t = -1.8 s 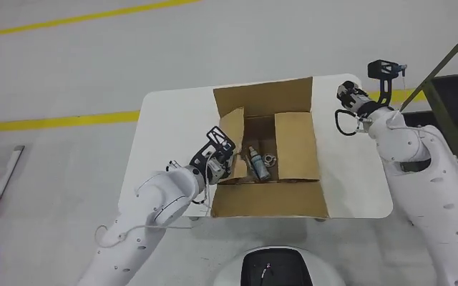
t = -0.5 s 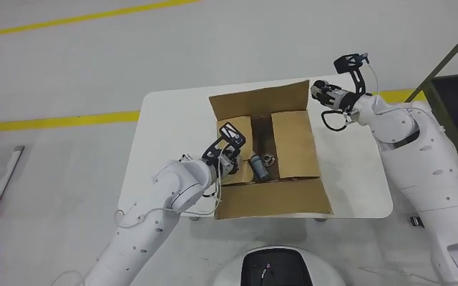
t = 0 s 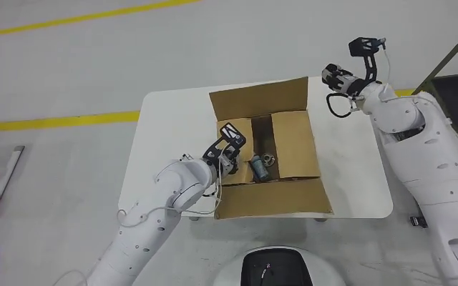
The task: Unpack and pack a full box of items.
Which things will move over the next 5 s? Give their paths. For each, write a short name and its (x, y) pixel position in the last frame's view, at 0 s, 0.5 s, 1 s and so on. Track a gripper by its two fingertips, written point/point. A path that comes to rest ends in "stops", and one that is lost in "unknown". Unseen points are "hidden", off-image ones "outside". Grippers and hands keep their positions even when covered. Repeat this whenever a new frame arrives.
brown cardboard box: (268, 150) (268, 153) (268, 157) (268, 163) (268, 164) (268, 164) (268, 164) (268, 164) (268, 156) stops
robot's left gripper: (238, 155)/(238, 155) (235, 151)/(237, 153) (219, 139)/(246, 164) (195, 135)/(229, 163) (192, 135)/(228, 162) (192, 135)/(227, 163) (183, 163)/(199, 179) (203, 201)/(203, 202) (220, 208)/(220, 208) (229, 181)/(229, 181) (233, 164)/(234, 165)
robot's right gripper: (322, 72)/(322, 72) (306, 80)/(306, 80) (306, 92)/(306, 92) (299, 102)/(299, 102) (287, 117)/(287, 117) (282, 126)/(282, 126) (282, 125)/(282, 125) (281, 126)/(281, 126) (281, 126)/(281, 125) (283, 118)/(284, 118) (285, 110)/(286, 110)

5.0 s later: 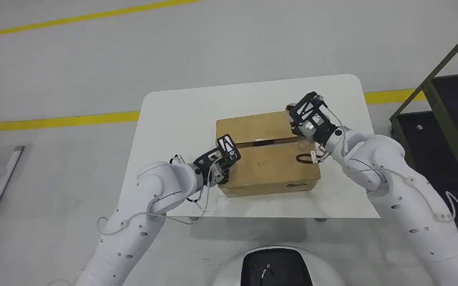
clear packing tape strip: hidden hidden hidden (200, 162) (200, 162) (200, 160) (203, 153) (204, 141) (202, 132) (199, 124) (231, 124)
robot's left gripper: (233, 164)/(234, 165) (230, 161)/(230, 162) (214, 156)/(214, 156) (200, 165)/(205, 169) (184, 162)/(216, 185) (187, 152)/(221, 170) (188, 148)/(222, 160) (182, 137)/(218, 144) (174, 128)/(211, 134) (177, 111)/(215, 118) (211, 99)/(253, 121)
robot's right gripper: (285, 110)/(286, 110) (270, 129)/(271, 129) stops

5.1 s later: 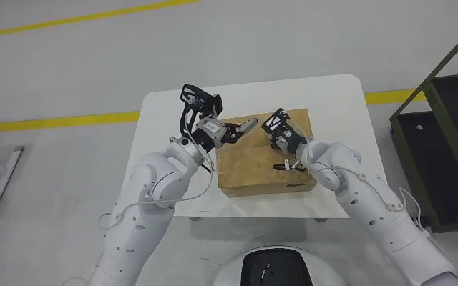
clear packing tape strip: (236, 125) (242, 126) (245, 127) (245, 127) (245, 127) (245, 127) (245, 128) (244, 128) (243, 129) (243, 130) (248, 124)
robot's left gripper: (217, 99)/(259, 123) (196, 109)/(239, 131) (184, 116)/(228, 135) stops
robot's right gripper: (268, 130)/(268, 130) (268, 126)/(284, 115) (273, 117)/(309, 98) (273, 97)/(303, 94) (258, 102)/(286, 99) (260, 107)/(271, 104) (259, 106)/(271, 102) (257, 107)/(270, 104) (256, 111)/(264, 109) (258, 110)/(259, 110) (255, 98)/(255, 98)

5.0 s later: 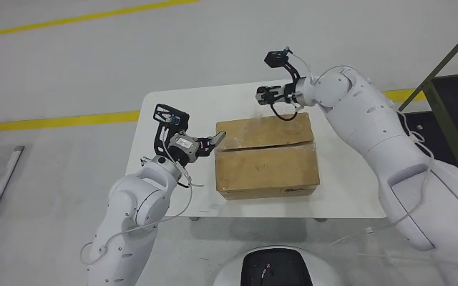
clear packing tape strip: (248, 124) (250, 120) (252, 127) (255, 134) (258, 141) (260, 142) (262, 143) (263, 144) stops
robot's left gripper: (183, 116)/(227, 135) (183, 117)/(227, 136) (188, 119)/(231, 139) (201, 123)/(231, 137) (225, 131)/(225, 131) (226, 131)/(226, 131) (238, 138)/(239, 138) (247, 138)/(247, 138) (249, 138)/(250, 139) (250, 142)/(250, 143) (251, 145)/(252, 145)
robot's right gripper: (255, 98)/(255, 98) (255, 85)/(255, 85) (271, 98)/(272, 97) (282, 109)/(283, 109) (286, 113)/(286, 112) (287, 114)/(287, 114) (291, 116)/(291, 116) (293, 115)/(293, 115) (292, 115)/(292, 115) (295, 121)/(295, 121) (295, 122)/(296, 122)

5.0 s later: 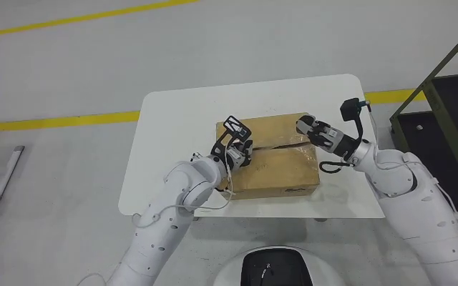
robot's left gripper: (251, 145)/(252, 145) (253, 144)/(254, 145) (241, 130)/(262, 147) (174, 131)/(218, 147) (161, 142)/(206, 156) (130, 152)/(177, 154) (131, 151)/(178, 155) (131, 151)/(178, 155) (131, 151)/(178, 155) (131, 151)/(178, 155) (113, 157)/(161, 155)
robot's right gripper: (295, 122)/(296, 122) (301, 124)/(315, 111) (309, 114)/(326, 104) (287, 115)/(287, 115) (279, 123)/(279, 123) (235, 144)/(236, 144) (220, 146)/(220, 146) (239, 143)/(239, 143) (269, 140)/(269, 140) (304, 137)/(305, 137) (235, 140)/(236, 140)

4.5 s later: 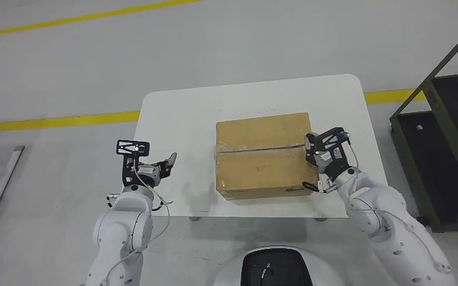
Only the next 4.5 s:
robot's left gripper: (131, 151)/(178, 155) (113, 157)/(161, 155) (114, 158)/(163, 156) (121, 153)/(169, 154) (120, 152)/(168, 153) (113, 155)/(161, 154) (119, 155)/(167, 155) (140, 147)/(188, 153) (143, 152)/(193, 163) (144, 157)/(194, 168)
robot's right gripper: (304, 137)/(305, 137) (235, 140)/(236, 140) (232, 145)/(233, 145) (270, 142)/(270, 142) (295, 131)/(295, 131) (219, 141)/(219, 141) (269, 138)/(269, 138) (339, 124)/(339, 124) (359, 145)/(359, 144) (337, 157)/(390, 147)

